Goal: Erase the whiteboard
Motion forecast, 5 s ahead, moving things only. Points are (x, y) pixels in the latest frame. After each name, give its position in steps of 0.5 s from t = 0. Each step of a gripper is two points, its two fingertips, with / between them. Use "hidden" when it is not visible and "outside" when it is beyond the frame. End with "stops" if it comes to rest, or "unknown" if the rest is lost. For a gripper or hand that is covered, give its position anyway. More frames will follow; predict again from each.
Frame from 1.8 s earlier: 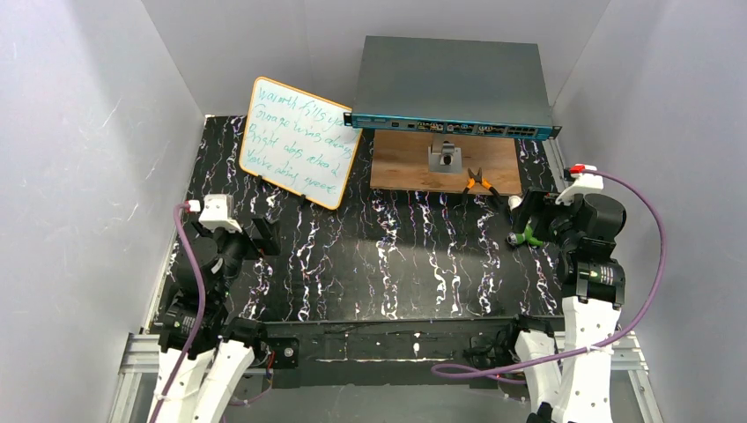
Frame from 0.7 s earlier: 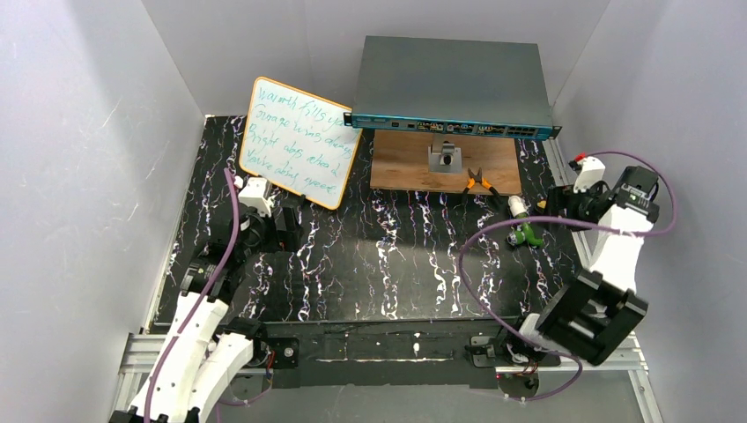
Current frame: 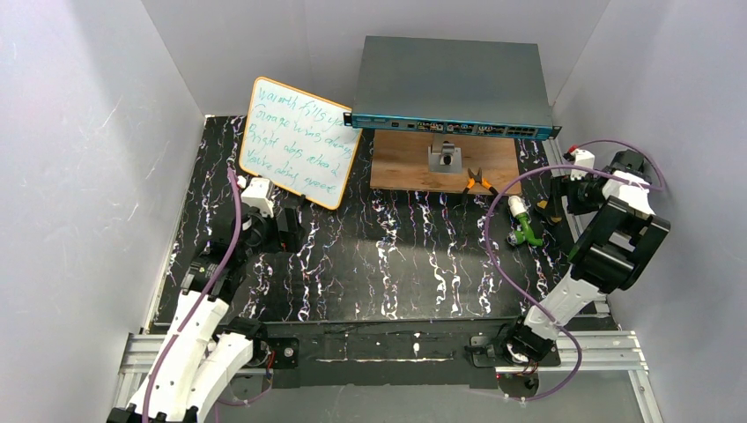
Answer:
yellow bone-shaped eraser: (547, 210) (549, 211) (513, 224) (476, 237) (429, 257) (384, 277) stops
robot's left gripper: (274, 224)/(306, 230) (274, 225)/(306, 230) (274, 225)/(306, 230) (272, 224)/(305, 230) (266, 226)/(300, 230) (253, 240)/(288, 239) (271, 244)/(303, 246) (346, 252)/(369, 267) (386, 267)/(399, 288) (387, 268)/(394, 282) (385, 275)/(388, 282)
robot's right gripper: (544, 212)/(567, 209) (542, 212)/(560, 208) (546, 219)/(551, 218) (549, 229)/(554, 228) (438, 263)/(437, 258) (388, 284)/(384, 270) (389, 275)/(385, 251) (447, 268)/(456, 241) (450, 259)/(463, 236) stops

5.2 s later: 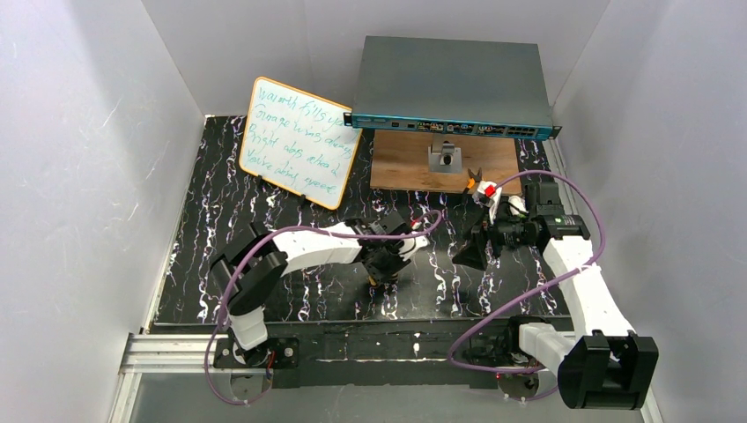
yellow-framed whiteboard: (300, 143) (300, 143) (300, 143) (300, 143) (300, 143) (300, 143) (296, 144) (285, 151) (275, 153) (279, 210) (314, 230)
yellow bone-shaped eraser: (383, 277) (331, 236) (279, 230) (269, 238) (263, 238) (258, 237) (258, 236) (256, 235) (252, 235) (245, 232) (255, 237)
robot's left gripper: (385, 277)/(387, 281) (335, 241)/(339, 243) (284, 234)/(289, 234) (277, 242)/(281, 242) (271, 240)/(276, 240) (267, 237)/(272, 237) (267, 237)/(272, 237) (265, 237)/(270, 237) (262, 236)/(267, 236) (249, 233)/(254, 234) (267, 240)/(272, 242)
robot's right gripper: (452, 259)/(463, 237) (425, 267)/(431, 243) (355, 217)/(371, 199) (341, 205)/(359, 196) (335, 177)/(346, 176) (327, 170)/(334, 170) (326, 167)/(326, 167) (314, 175)/(315, 176) (312, 182)/(312, 182) (328, 238)/(328, 238) (387, 243)/(387, 242)

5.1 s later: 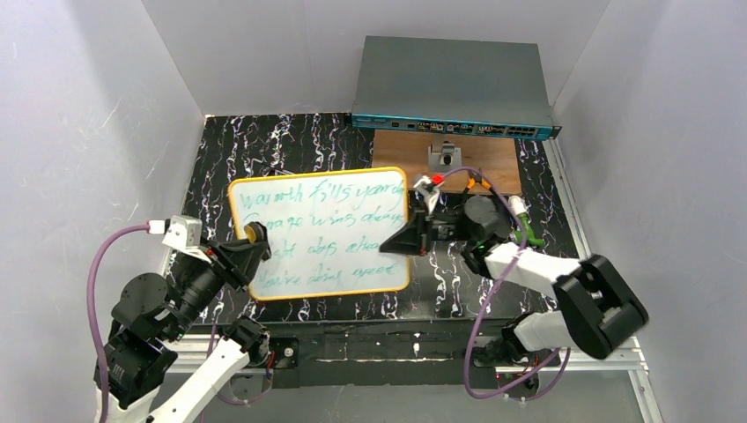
yellow-framed whiteboard: (321, 233) (383, 222) (410, 220) (417, 222) stops
yellow bone-shaped eraser: (257, 238) (288, 231) (312, 220) (329, 210) (334, 203) (340, 197) (344, 191) (340, 188) (337, 186) (346, 187) (354, 191)
robot's left gripper: (263, 240)/(268, 241) (295, 235)/(299, 238) (327, 231)/(331, 232) (333, 200)/(338, 202) (342, 194)/(346, 195) (349, 177)/(354, 178) (345, 196)/(350, 197) (344, 176)/(348, 177) (361, 201)/(365, 202) (339, 186)/(343, 187) (356, 194)/(360, 195)
robot's right gripper: (379, 246)/(379, 246) (429, 232)/(429, 231) (458, 238)/(458, 237) stops

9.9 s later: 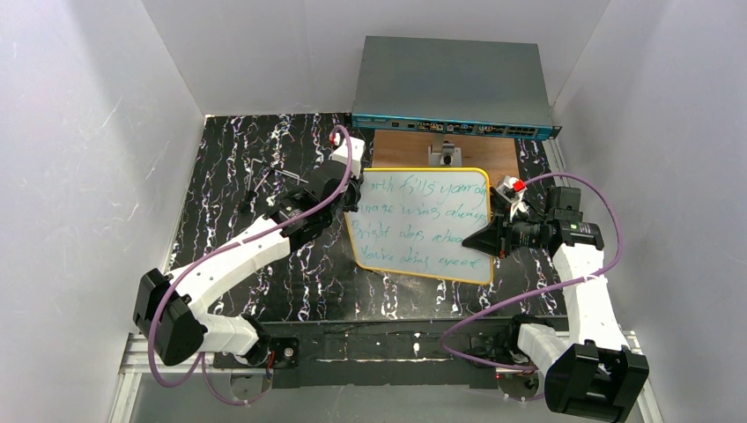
yellow bone-shaped eraser: (355, 188) (371, 195) (357, 190) (371, 197) (359, 194) (371, 199) (377, 199) (373, 194) (369, 190) (381, 192) (379, 190)
robot's left gripper: (352, 184)/(357, 186) (370, 192)/(374, 195) (355, 184)/(360, 186) (369, 192)/(374, 194) (353, 187)/(358, 189) (374, 197)/(378, 200) (367, 190)/(372, 192) (373, 194)/(377, 197) (378, 196)/(382, 198) (368, 184)/(373, 186) (386, 195)/(390, 198)

